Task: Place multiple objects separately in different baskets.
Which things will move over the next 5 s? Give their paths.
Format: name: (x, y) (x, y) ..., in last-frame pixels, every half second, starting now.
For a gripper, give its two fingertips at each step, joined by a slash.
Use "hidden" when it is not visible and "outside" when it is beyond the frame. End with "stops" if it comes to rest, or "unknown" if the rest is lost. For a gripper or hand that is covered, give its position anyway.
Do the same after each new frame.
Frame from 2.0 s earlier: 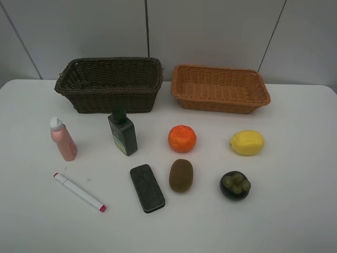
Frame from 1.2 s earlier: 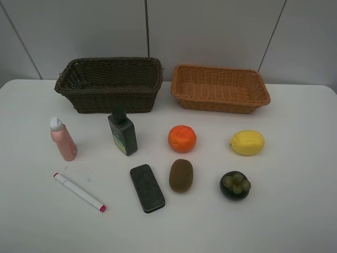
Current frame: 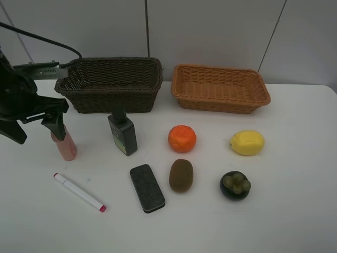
pink bottle with white cap: (63, 140) (63, 140) (62, 141) (68, 97) (84, 60) (97, 77) (116, 85) (116, 85) hidden hidden hidden
left gripper: (23, 143)/(62, 140) (42, 151)/(77, 148) (53, 151)/(69, 149) (59, 103)/(75, 102) (74, 64)/(90, 64) (70, 70)/(97, 69) (75, 51)/(105, 44) (71, 78)/(109, 69) (91, 116)/(130, 108) (100, 125)/(138, 116) (105, 125)/(141, 116)

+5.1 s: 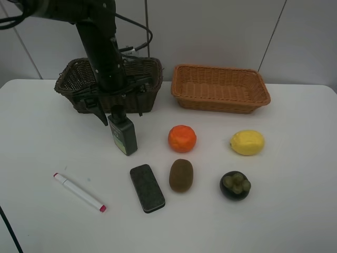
dark rectangular bottle: (123, 132) (123, 132) (123, 132) (126, 118) (132, 47) (128, 57) (130, 80) stops
left gripper: (106, 125)/(141, 116) (108, 135)/(142, 128) (110, 137)/(141, 132) (117, 122)/(136, 120) (119, 49)/(142, 48) (112, 53)/(135, 50) (108, 66)/(136, 62) (94, 80)/(123, 83) (75, 102)/(104, 116) (67, 154)/(86, 147) (64, 194)/(77, 171)

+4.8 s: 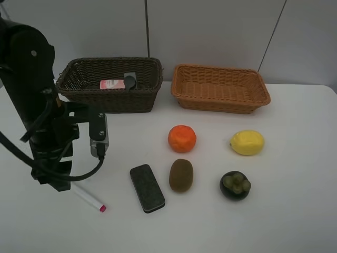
white marker with pink ends: (79, 192) (79, 192) (80, 190) (81, 181) (85, 168) (125, 68) (109, 49) (121, 83) (121, 83) (121, 83) hidden
left gripper: (62, 190)/(74, 169) (68, 201)/(83, 176) (73, 202)/(86, 179) (67, 196)/(81, 186) (75, 179)/(84, 171) (128, 75)/(123, 66) (106, 50)/(106, 46) (80, 68)/(106, 73) (60, 102)/(100, 97) (97, 122)/(138, 116) (121, 162)/(164, 159)

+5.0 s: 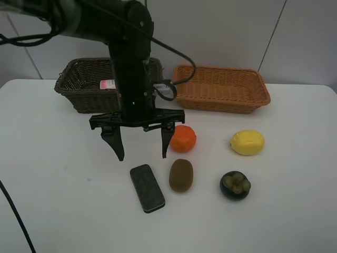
black board eraser: (147, 188) (147, 188) (147, 188) (147, 189) (147, 189) (147, 187) (147, 183) (119, 100) (96, 44) (90, 72) (89, 78)
left gripper: (121, 161)/(164, 158) (119, 172)/(161, 169) (120, 183)/(160, 181) (120, 188)/(159, 187) (123, 189)/(161, 188) (127, 186)/(161, 185) (133, 180)/(158, 181) (105, 97)/(127, 94) (80, 37)/(101, 32) (62, 49)/(89, 49) (26, 35)/(60, 38)

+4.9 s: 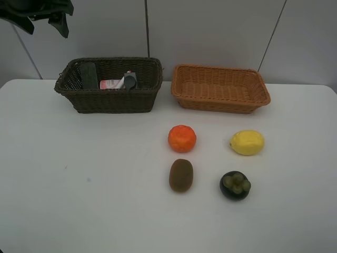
left gripper: (31, 34)/(66, 37) (0, 41)/(26, 44) outside outside outside outside outside outside outside outside outside
right gripper: outside outside outside outside outside outside outside outside (286, 143)/(300, 127) (256, 150)/(266, 130) (250, 153)/(258, 131)

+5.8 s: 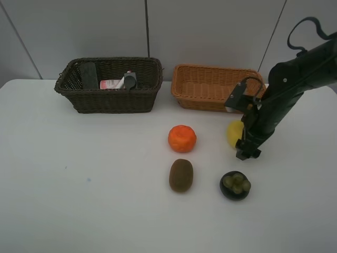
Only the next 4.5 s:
yellow lemon: (242, 134) (239, 134) (237, 135) (237, 136) (237, 137) (236, 88) (240, 78) (243, 88) (240, 89) (239, 90)
right gripper: (241, 158)/(246, 132) (234, 156)/(242, 131) (231, 157)/(240, 132) (230, 155)/(240, 132) (230, 152)/(240, 133) (226, 101)/(236, 85) (230, 79)/(241, 67) (238, 85)/(242, 78) (244, 99)/(229, 96) (249, 110)/(219, 110)

